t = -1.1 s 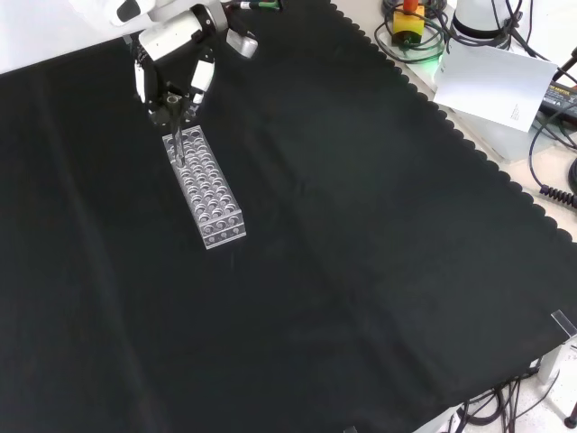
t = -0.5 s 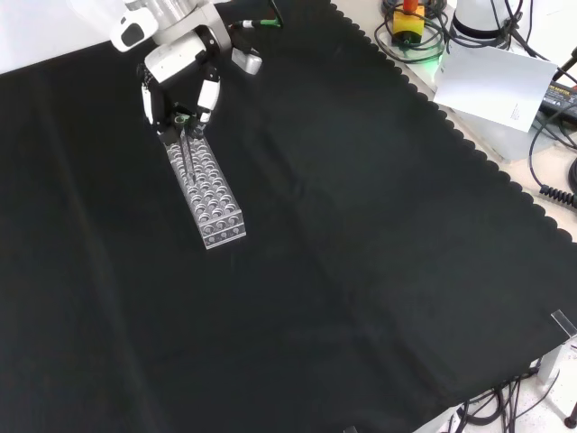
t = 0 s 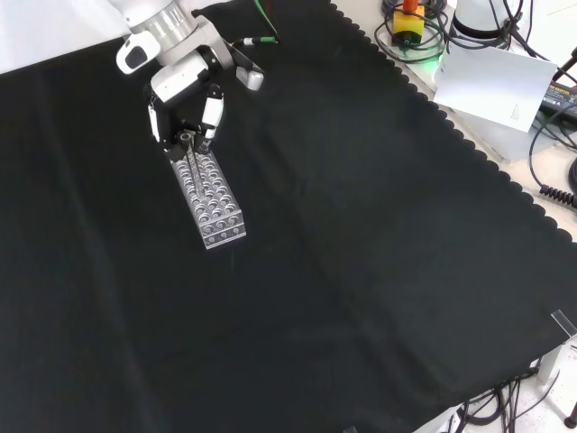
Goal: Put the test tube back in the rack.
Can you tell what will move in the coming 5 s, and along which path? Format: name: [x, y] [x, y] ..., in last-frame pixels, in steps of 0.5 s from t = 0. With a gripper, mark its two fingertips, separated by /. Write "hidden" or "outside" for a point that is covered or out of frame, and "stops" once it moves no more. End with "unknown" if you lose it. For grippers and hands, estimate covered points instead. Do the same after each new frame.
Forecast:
clear glass test tube: [193, 168] [196, 180] [195, 183] [193, 185] [191, 189] [194, 197] [196, 199] [198, 203] [203, 211] [207, 216] [207, 218]
black and white robot gripper: [183, 154]/[197, 150] [185, 166]/[199, 162] [185, 171]/[199, 166] [182, 173]/[195, 168] [178, 176]/[192, 171] [182, 185]/[196, 180] [184, 188]/[198, 183] [186, 191]/[200, 186] [193, 199]/[207, 194] [198, 205]/[211, 200] [194, 210]/[213, 201]

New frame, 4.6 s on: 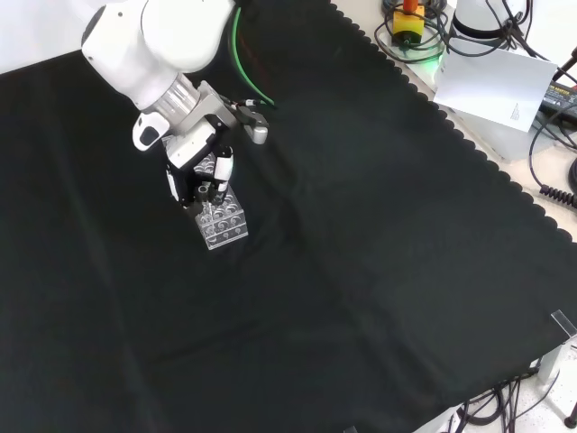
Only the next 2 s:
black and white robot gripper: [198, 207]/[212, 201] [193, 211]/[213, 201] [187, 213]/[214, 200] [179, 202]/[210, 188] [161, 182]/[199, 168]

